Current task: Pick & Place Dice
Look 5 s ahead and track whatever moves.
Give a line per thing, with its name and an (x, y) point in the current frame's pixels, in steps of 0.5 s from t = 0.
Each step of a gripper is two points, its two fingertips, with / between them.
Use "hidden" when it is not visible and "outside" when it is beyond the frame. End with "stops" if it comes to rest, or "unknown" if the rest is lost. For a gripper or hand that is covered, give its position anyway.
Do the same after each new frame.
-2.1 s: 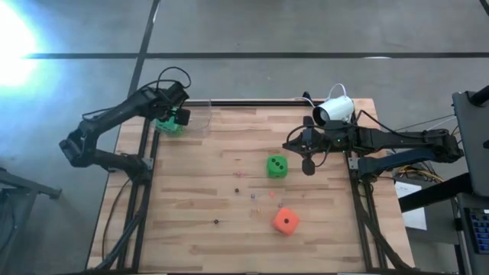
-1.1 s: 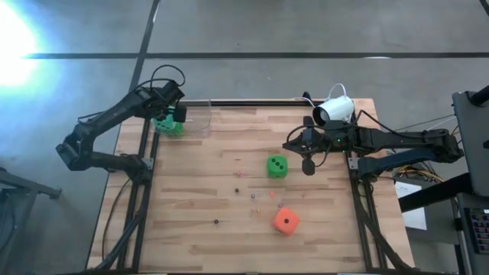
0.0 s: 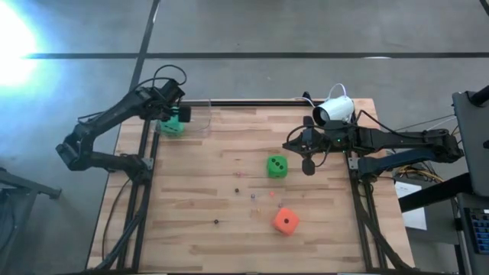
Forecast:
large teal die: (169, 118) (168, 115) (167, 113) (166, 110) (166, 110) (166, 109) (167, 108) (168, 107) (169, 107) stops
robot's left gripper: (163, 115)/(182, 116) (158, 114)/(178, 115) (155, 108)/(175, 109) (156, 112)/(175, 113) (158, 110)/(177, 111) (154, 109)/(174, 109) (155, 102)/(175, 102) (158, 105)/(177, 105) (157, 109)/(177, 110) (160, 104)/(180, 106) (162, 109)/(180, 111)

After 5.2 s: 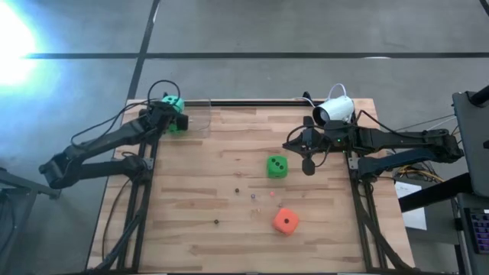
robot's left gripper: (162, 111)/(181, 114) (165, 116)/(182, 119) (160, 119)/(178, 121) (162, 120)/(180, 124) (159, 123)/(177, 127) (159, 120)/(177, 124) (156, 122)/(174, 126) (156, 120)/(175, 124) (156, 119)/(174, 123) (167, 123)/(182, 132) (184, 140)/(196, 155)

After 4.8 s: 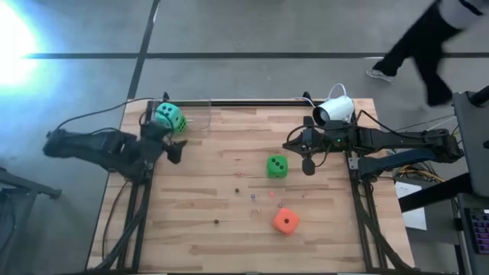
large green die: (277, 167) (277, 167) (277, 167) (277, 167) (277, 167) (272, 165) (258, 162) (242, 157) stops
robot's left gripper: (174, 129)/(188, 141) (190, 147)/(202, 163) (191, 147)/(203, 163) (191, 147)/(203, 164) (191, 147)/(203, 164) (191, 147)/(203, 164) (191, 147)/(203, 164) (191, 147)/(203, 164) (192, 148)/(203, 165) (192, 148)/(204, 166) (203, 153)/(212, 173)
robot's right gripper: (283, 147)/(283, 146) (283, 147)/(283, 146) (286, 163)/(285, 162) (294, 169)/(294, 168) (292, 175)/(292, 175) (286, 171)/(287, 171) (268, 168)/(268, 167) (252, 161)/(252, 160) (256, 161)/(256, 160) (272, 162)/(272, 161) (279, 166)/(279, 165)

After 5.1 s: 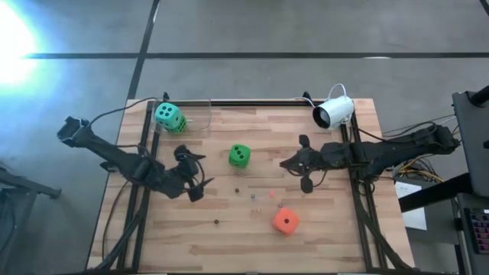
robot's left gripper: (208, 157)/(215, 178) (225, 154)/(226, 175) (235, 150)/(235, 169) (239, 144)/(239, 162) (242, 144)/(242, 162) (240, 143)/(241, 161) (242, 146)/(242, 164) (241, 146)/(241, 164) (240, 148)/(239, 165) stops

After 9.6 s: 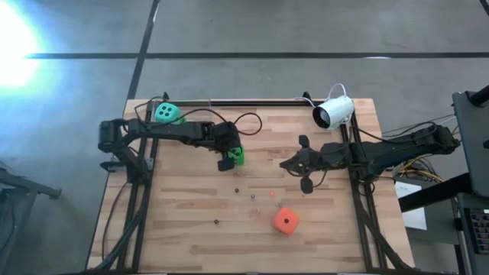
large green die: (234, 154) (235, 154) (235, 154) (235, 153) (234, 149) (217, 123) (202, 104) hidden hidden hidden hidden
robot's left gripper: (233, 141)/(235, 160) (234, 143)/(236, 161) (233, 144)/(237, 161) (233, 144)/(236, 159) (232, 139)/(236, 153) (211, 114)/(220, 127) (191, 99)/(206, 107) (191, 109)/(205, 115) stops

